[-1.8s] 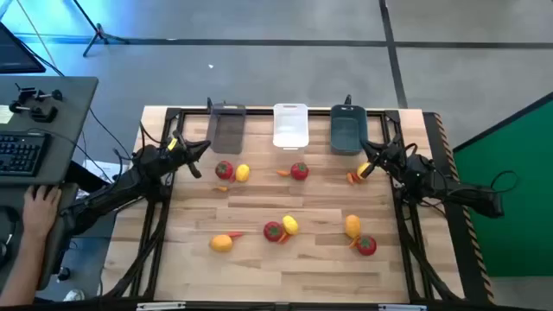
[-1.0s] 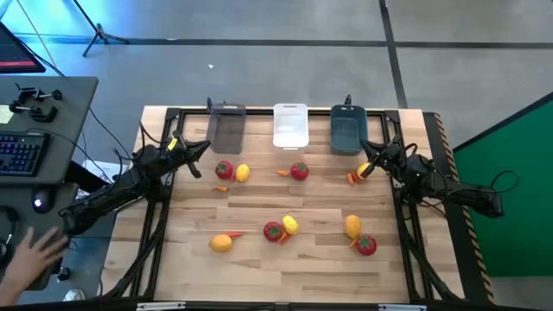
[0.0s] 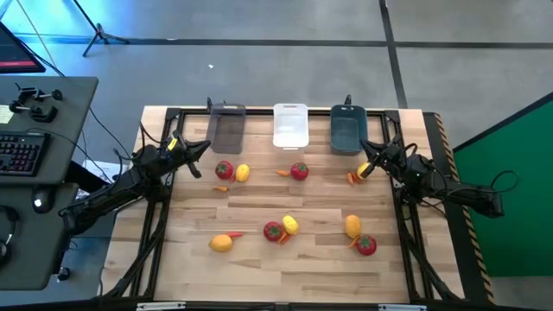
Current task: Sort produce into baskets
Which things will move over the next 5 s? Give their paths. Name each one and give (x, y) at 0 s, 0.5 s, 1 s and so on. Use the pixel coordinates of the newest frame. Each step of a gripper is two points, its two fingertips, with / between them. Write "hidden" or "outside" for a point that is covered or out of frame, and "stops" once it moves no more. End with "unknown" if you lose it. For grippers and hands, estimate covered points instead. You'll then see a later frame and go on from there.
red tomato: (224, 170) (224, 170) (224, 170) (224, 170) (224, 170) (224, 170) (224, 170) (224, 170) (226, 169) (231, 166) (234, 163)
yellow lemon: (243, 173) (243, 173) (243, 173) (243, 173) (243, 173) (243, 173) (243, 173) (243, 173) (245, 173) (254, 173) (262, 174)
robot's left gripper: (211, 142)/(211, 142) (211, 142)/(211, 142) (209, 139)/(209, 139) (207, 138)/(207, 138) (215, 145)/(215, 145) (228, 153)/(228, 153) (235, 160)/(235, 161) (236, 168)/(237, 175) (223, 158)/(224, 172) stops

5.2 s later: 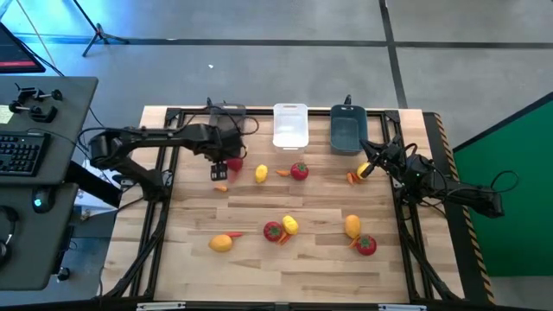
red tomato: (234, 162) (234, 162) (234, 162) (234, 162) (240, 164) (247, 168) (252, 167) (260, 149) (275, 118) (281, 118) (286, 117)
robot's left gripper: (223, 153)/(224, 165) (232, 149)/(233, 155) (231, 161)/(231, 168) (231, 154)/(231, 168) (236, 159)/(237, 172) (243, 163)/(244, 175) (245, 163)/(247, 173) (255, 143)/(258, 153) (272, 112)/(276, 121) (278, 111)/(281, 121) (280, 111)/(283, 121)

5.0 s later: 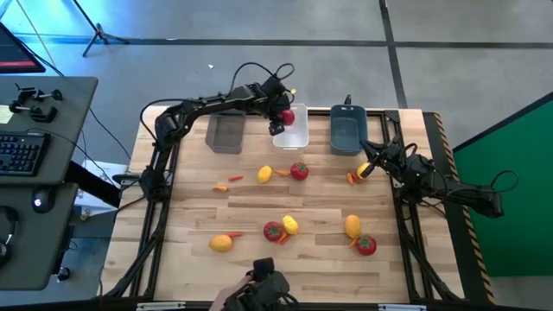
red tomato: (286, 117) (284, 116) (289, 119) (296, 120) stops
robot's left gripper: (280, 111)/(283, 121) (279, 110)/(282, 121) (278, 110)/(281, 121) (287, 112)/(288, 113) (267, 127)/(267, 127) (255, 128)/(255, 129) (252, 122)/(253, 122) (252, 123)/(252, 123) stops
robot's right gripper: (361, 140)/(361, 140) (361, 140)/(361, 140) (361, 140)/(361, 140) (361, 140)/(361, 140) (361, 140)/(361, 140) (354, 147)/(355, 146) (337, 156)/(343, 147) (311, 161)/(317, 151) (299, 167)/(305, 156) (299, 171)/(304, 160) (302, 167)/(302, 167)

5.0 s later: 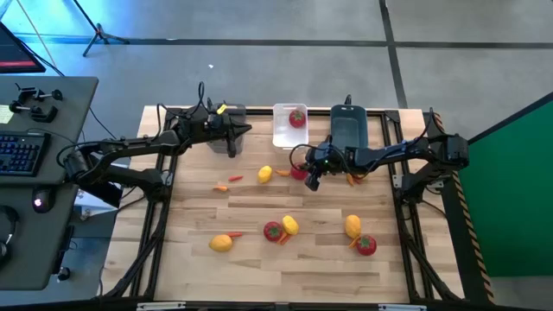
red tomato: (299, 171) (296, 170) (281, 152) (280, 122) (283, 114) stops
robot's right gripper: (302, 167)/(302, 167) (297, 165)/(297, 165) (283, 146)/(283, 146) (282, 117)/(282, 117) (285, 110)/(285, 110) (284, 111)/(285, 109) (283, 108)/(288, 102) (283, 113)/(283, 113) (286, 110)/(286, 110) (293, 137)/(293, 137) (322, 178)/(322, 178)

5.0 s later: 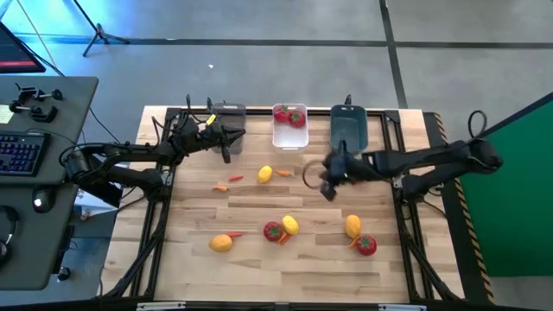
red tomato: (366, 245) (366, 245) (366, 245) (369, 249) (375, 260) (376, 262) (376, 262) (377, 264) (373, 265) (357, 263) (322, 261)
robot's right gripper: (322, 178)/(322, 178) (344, 227)/(349, 222) (359, 243)/(368, 233) (362, 253)/(371, 239) (366, 259)/(375, 244) (365, 266)/(375, 251) (371, 270)/(380, 255) (374, 273)/(381, 257) (374, 272)/(380, 257) (357, 264)/(363, 251) (330, 232)/(333, 226)

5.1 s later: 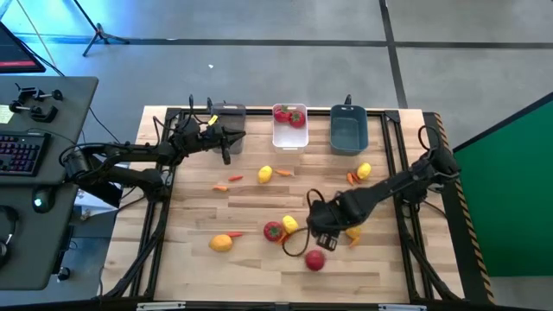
red tomato: (314, 260) (270, 277) (251, 298) (252, 293) (254, 288) (255, 286) (250, 297) stops
robot's left gripper: (246, 133)/(246, 133) (246, 135)/(246, 136) (251, 165)/(251, 165) (248, 179)/(248, 179) (246, 184)/(246, 185) (243, 208)/(242, 208) (242, 242)/(239, 249) (253, 272)/(248, 284) (255, 283)/(251, 295) stops
robot's right gripper: (327, 228)/(329, 223) (318, 235)/(321, 223) (304, 231)/(308, 217) (302, 228)/(305, 213) (301, 224)/(304, 210) (296, 233)/(295, 218) stops

